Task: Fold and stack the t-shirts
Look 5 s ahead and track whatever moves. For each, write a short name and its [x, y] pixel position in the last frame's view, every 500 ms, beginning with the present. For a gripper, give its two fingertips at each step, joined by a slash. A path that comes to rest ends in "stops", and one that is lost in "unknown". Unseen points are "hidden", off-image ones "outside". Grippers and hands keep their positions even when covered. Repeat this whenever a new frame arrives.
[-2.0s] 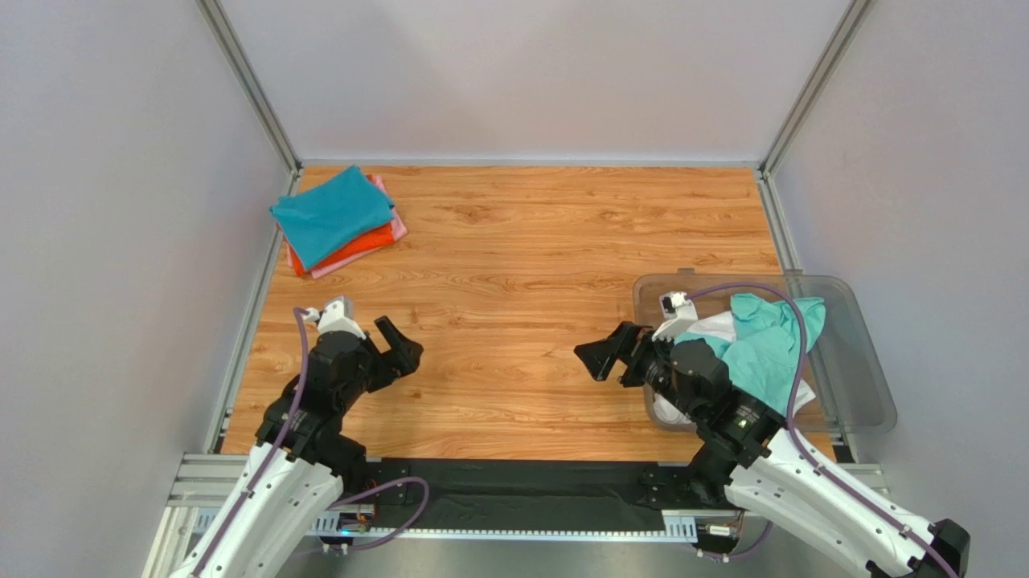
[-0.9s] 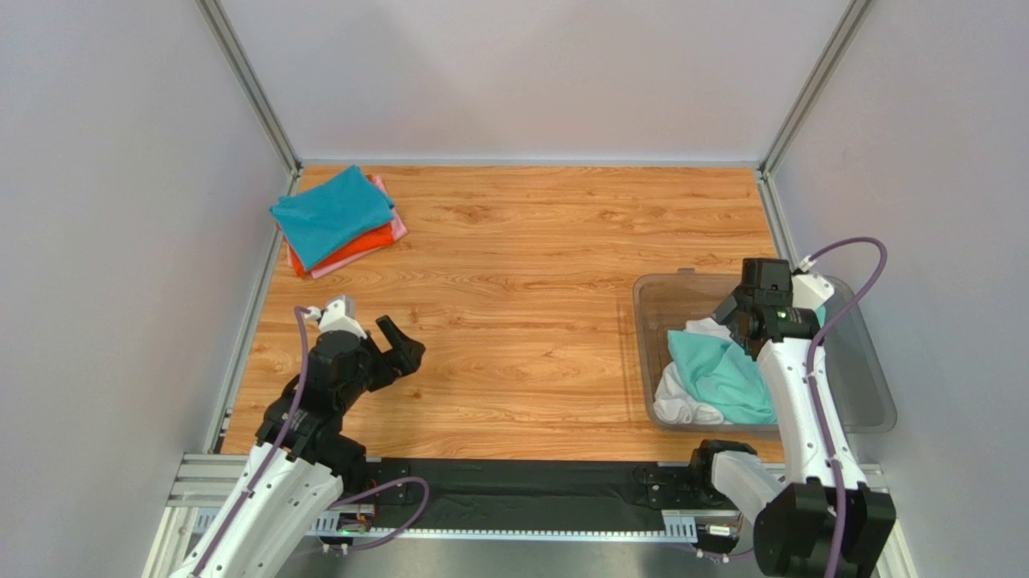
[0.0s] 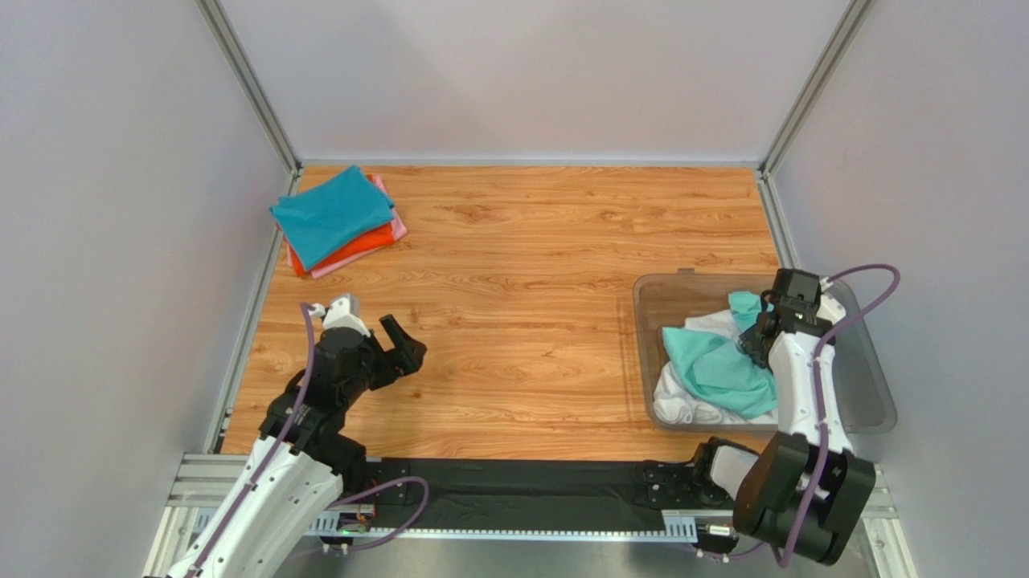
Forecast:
mint green t-shirt: [732, 358] [745, 313] [666, 276] [519, 317] [519, 350] [521, 353] [521, 353] [527, 348] [524, 350] [502, 350] [464, 356]
robot's left gripper: [386, 361]/[423, 346] [387, 361]/[424, 346] [388, 360]/[425, 346] [388, 372]/[423, 353] [390, 377]/[426, 358] [421, 355]/[455, 338] [457, 327]/[480, 315] [482, 324]/[482, 324] [461, 316]/[461, 316] [386, 274]/[386, 274] [285, 307]/[285, 307]
robot's right gripper: [754, 354]/[755, 355] [785, 277]/[787, 279] [703, 226]/[704, 226] [513, 267]/[514, 267] [519, 320]/[565, 316] [516, 401]/[558, 380] [505, 410]/[546, 396] [520, 403]/[545, 398] [548, 392]/[548, 392] [573, 324]/[573, 324] [587, 305]/[587, 305]

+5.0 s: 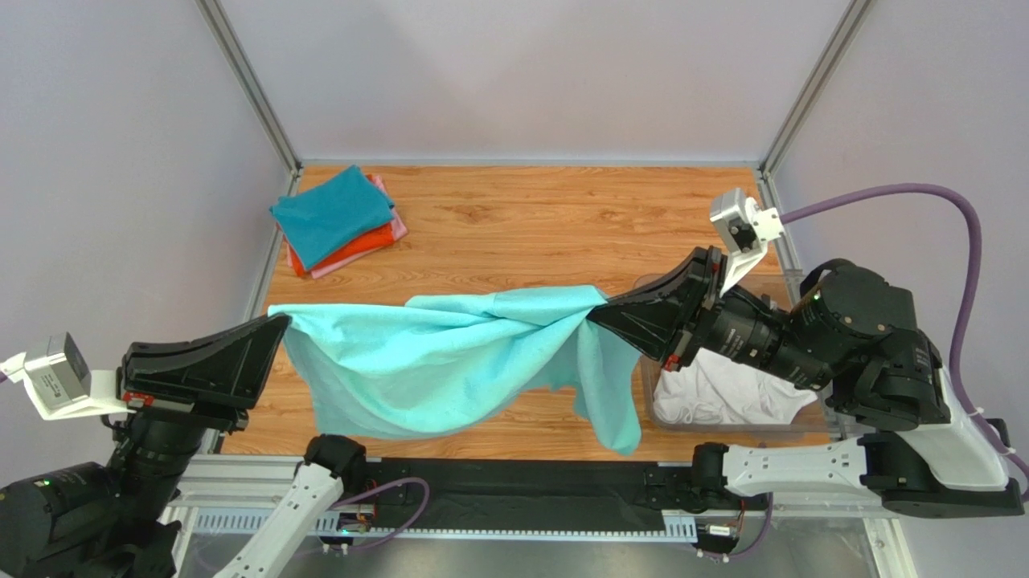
mint green t-shirt: [463, 356] [477, 342] [495, 313] [495, 313] [494, 316] [487, 339] [487, 344] [487, 344] [489, 341] [498, 331] [499, 331]
robot's left gripper: [285, 307]/[285, 307] [354, 267]/[354, 267] [346, 307]/[383, 279] [374, 374]/[407, 348] [373, 398]/[406, 368] [356, 406]/[389, 373] [351, 399]/[382, 365] [353, 381]/[386, 349] [370, 343]/[403, 317] [385, 321]/[419, 297] [349, 372]/[382, 338]
robot's right gripper: [587, 305]/[587, 305] [548, 245]/[549, 245] [515, 297]/[557, 283] [534, 389]/[577, 377] [535, 405]/[579, 397] [503, 468]/[549, 453] [516, 417]/[565, 409] [549, 340]/[595, 340] [549, 314]/[591, 314] [563, 308]/[605, 310] [554, 309]/[599, 307]

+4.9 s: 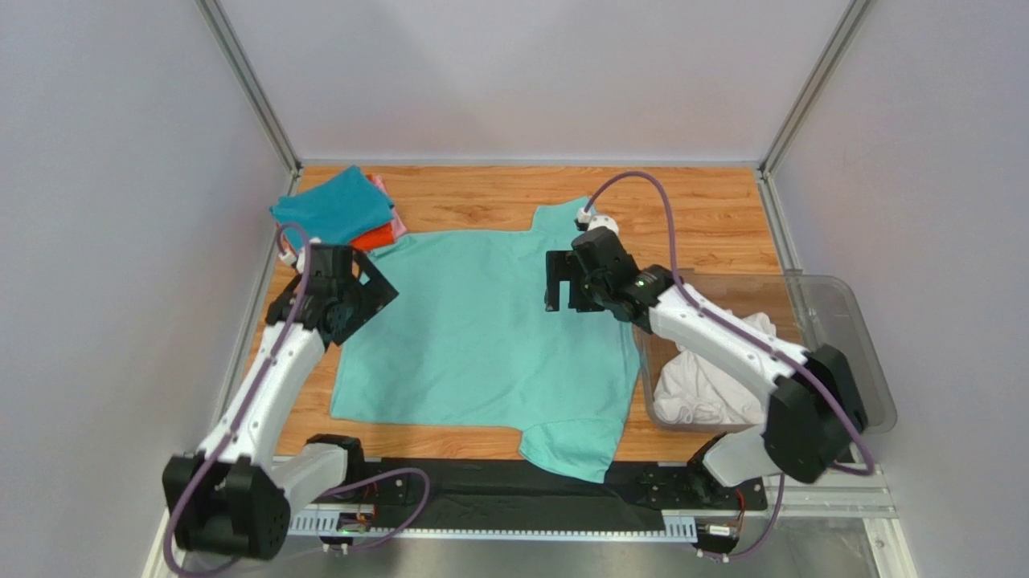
robot's left gripper: [357, 327]/[392, 297] [348, 427]/[372, 386] [351, 430]/[363, 410] [349, 421]/[354, 414] [352, 409]/[352, 409] [358, 401]/[358, 401] [355, 402]/[355, 402] [353, 403]/[353, 403] [352, 403]/[352, 403] [351, 389]/[351, 389] [353, 369]/[353, 369]
robot's right gripper: [549, 297]/[594, 295] [565, 335]/[609, 334] [568, 334]/[613, 333] [575, 330]/[620, 329] [578, 335]/[623, 333] [550, 437]/[587, 411] [558, 500]/[582, 473] [559, 487]/[583, 464] [566, 473]/[570, 470] [579, 440]/[579, 440] [579, 360]/[579, 360]

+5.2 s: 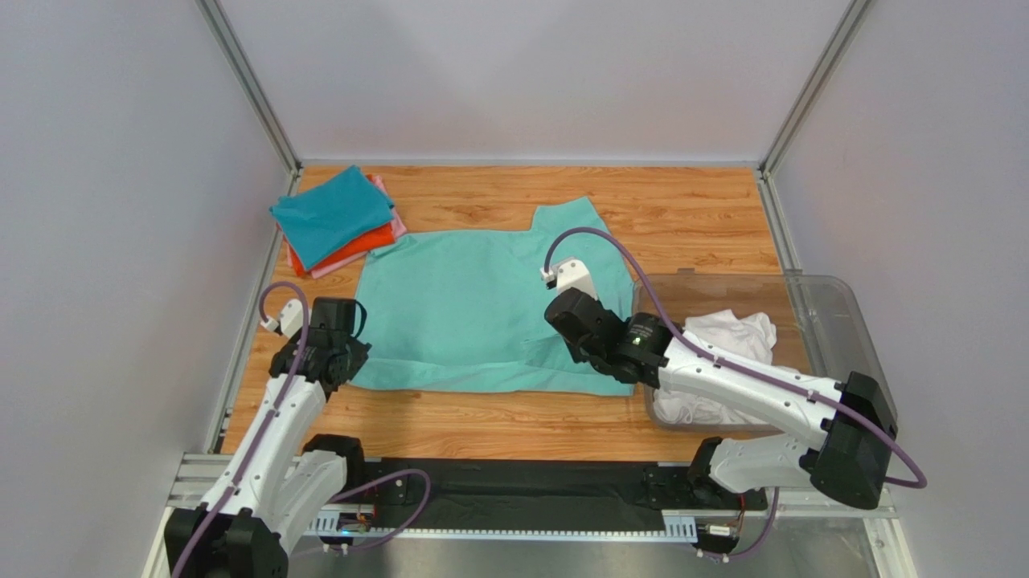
mint green t-shirt: [498, 308] [497, 303] [495, 302] [495, 302] [495, 302] [494, 303] [490, 315] [486, 347] [489, 363] stops
robot's left gripper: [356, 358]/[356, 358] [356, 335]/[356, 335] [356, 332]/[356, 332] [343, 342]/[371, 308] [370, 328]/[399, 297] [386, 344]/[418, 319] [376, 368]/[409, 341] [363, 404]/[393, 371] [353, 418]/[382, 381] [343, 382]/[373, 346] [334, 318]/[369, 288]
robot's right gripper: [580, 332]/[580, 332] [582, 309]/[582, 309] [581, 301]/[581, 301] [559, 299]/[588, 283] [543, 319]/[587, 305] [537, 345]/[579, 335] [525, 380]/[568, 369] [520, 420]/[565, 408] [525, 437]/[571, 424] [522, 404]/[570, 391] [548, 385]/[596, 373]

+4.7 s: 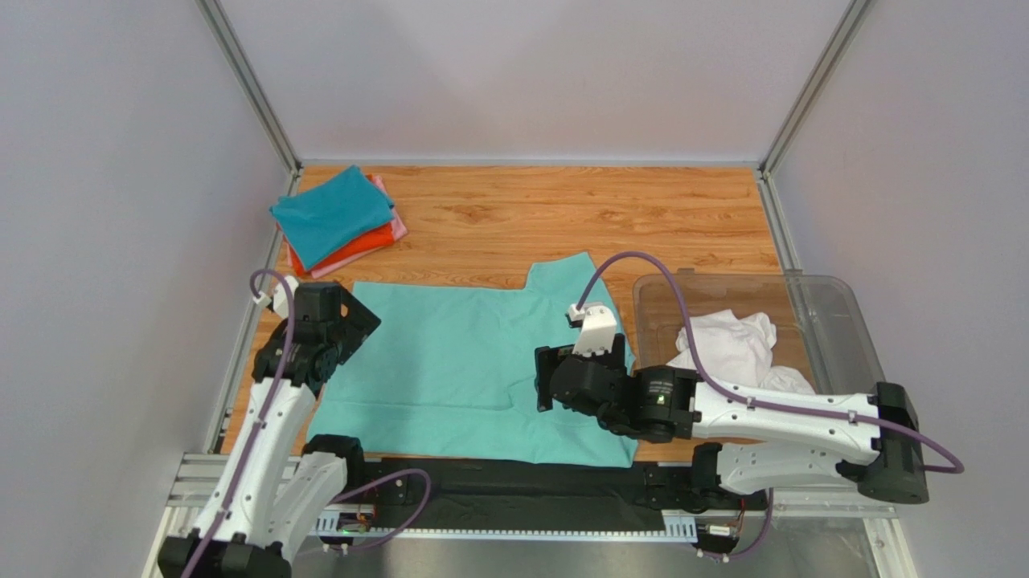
robot's left gripper: [337, 355]/[369, 320] [337, 294]/[372, 270] [345, 288]/[372, 272] [353, 288]/[365, 282] [360, 287]/[360, 287] [366, 284]/[366, 284] [361, 286]/[361, 286] [362, 286]/[362, 286] [364, 285]/[364, 285] [363, 284]/[363, 284] [357, 311]/[357, 311]
robot's right gripper: [538, 381]/[587, 371] [551, 388]/[599, 377] [553, 386]/[599, 375] [552, 387]/[598, 376] [549, 369]/[595, 362] [558, 257]/[604, 262] [568, 245]/[606, 249] [577, 253]/[595, 256] [585, 259]/[587, 260] [581, 271]/[581, 271] [574, 298]/[574, 298]

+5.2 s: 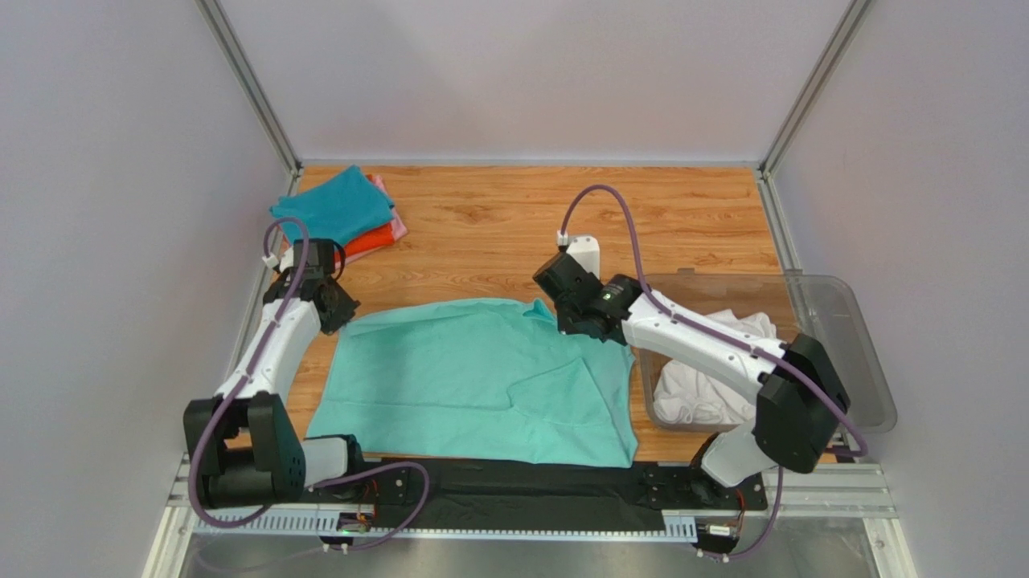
mint green t-shirt: [479, 384] [474, 395] [473, 398] [473, 400] [473, 400] [473, 400] [474, 394] [478, 376] [483, 357] [487, 346] [487, 331]
robot's left gripper: [345, 319]/[345, 319] [334, 341]/[334, 341] [334, 349]/[334, 349] [316, 375]/[347, 343] [332, 354]/[364, 320] [359, 353]/[391, 322] [364, 375]/[396, 346] [365, 380]/[397, 350] [382, 385]/[413, 356] [404, 393]/[435, 368] [425, 398]/[459, 376]
robot's right gripper: [574, 316]/[574, 316] [583, 351]/[583, 351] [584, 378]/[584, 378] [569, 404]/[595, 399] [549, 404]/[598, 395] [549, 390]/[597, 385] [554, 395]/[601, 396] [553, 351]/[596, 348] [548, 304]/[588, 296] [535, 277]/[573, 267] [518, 256]/[555, 245]

